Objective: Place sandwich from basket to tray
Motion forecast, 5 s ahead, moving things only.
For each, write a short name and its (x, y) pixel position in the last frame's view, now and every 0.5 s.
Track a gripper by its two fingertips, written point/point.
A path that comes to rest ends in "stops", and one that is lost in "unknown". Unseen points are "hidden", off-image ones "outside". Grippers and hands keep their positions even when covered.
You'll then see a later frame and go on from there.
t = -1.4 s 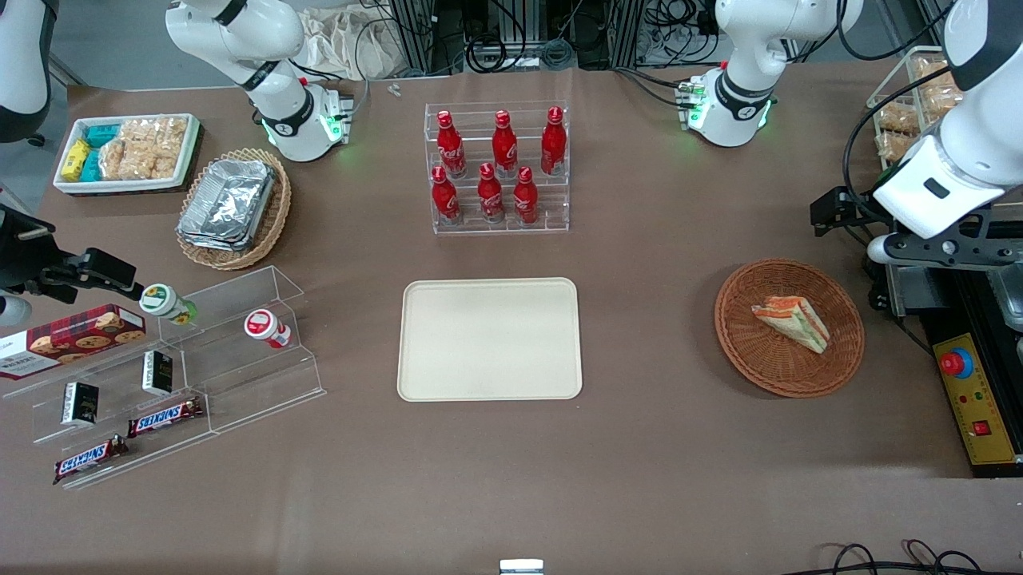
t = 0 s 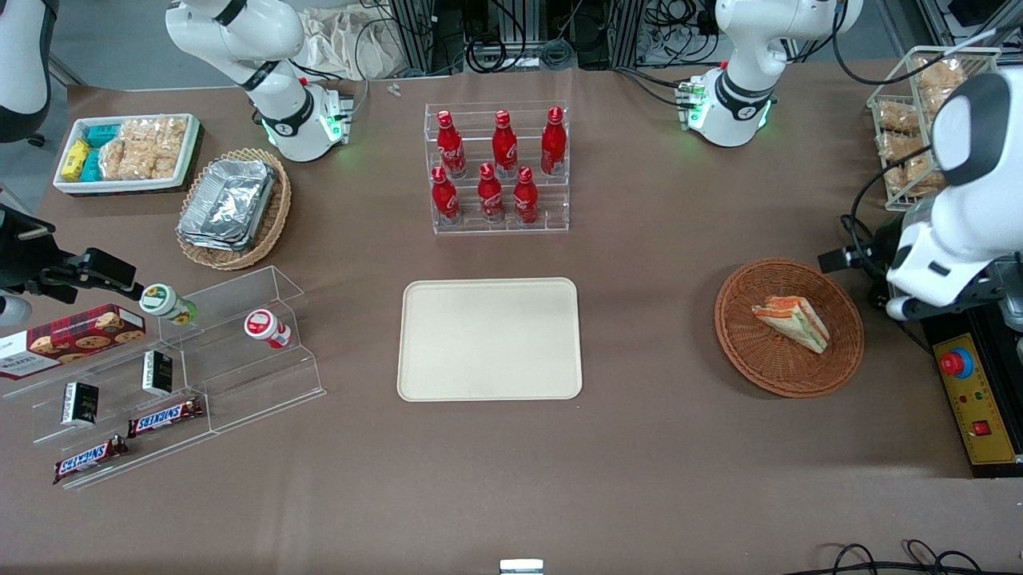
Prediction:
triangular wrapped sandwich: (793, 323) (793, 323) (793, 323) (791, 321) (761, 289) (726, 263) (653, 291) (580, 320) (559, 327) stops
right gripper: (900, 311)/(975, 299) (846, 339)/(875, 345) (804, 337)/(823, 324) (796, 334)/(810, 321) (766, 307)/(781, 293) (732, 285)/(747, 271) (654, 305)/(671, 297) (575, 325)/(595, 323) (551, 333)/(577, 334) (548, 336)/(581, 338) (574, 331)/(619, 332)

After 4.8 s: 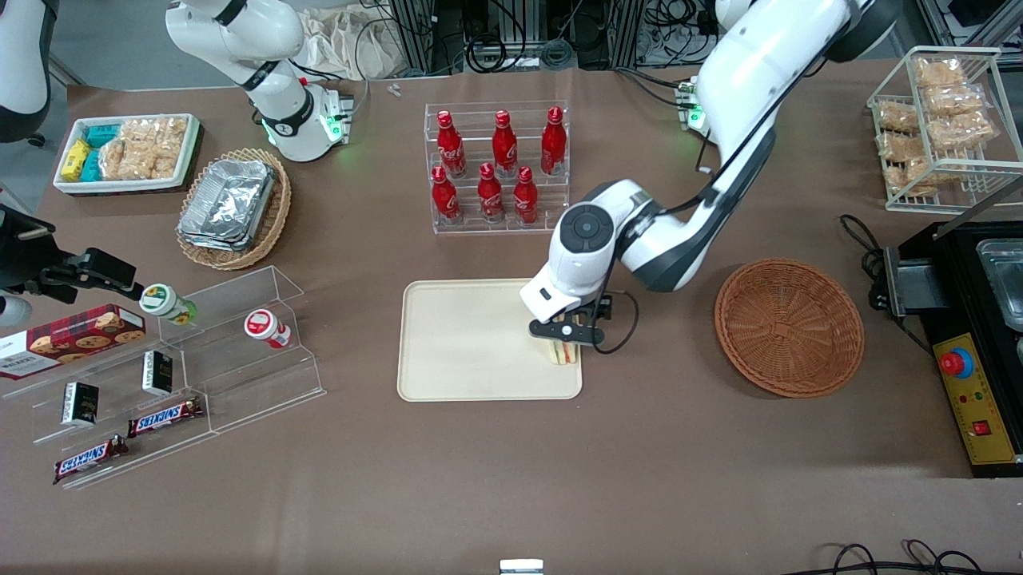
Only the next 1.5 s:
right gripper: (547, 339)/(583, 340) (635, 318)/(695, 318) (766, 296)/(843, 296) (876, 256)/(965, 256)

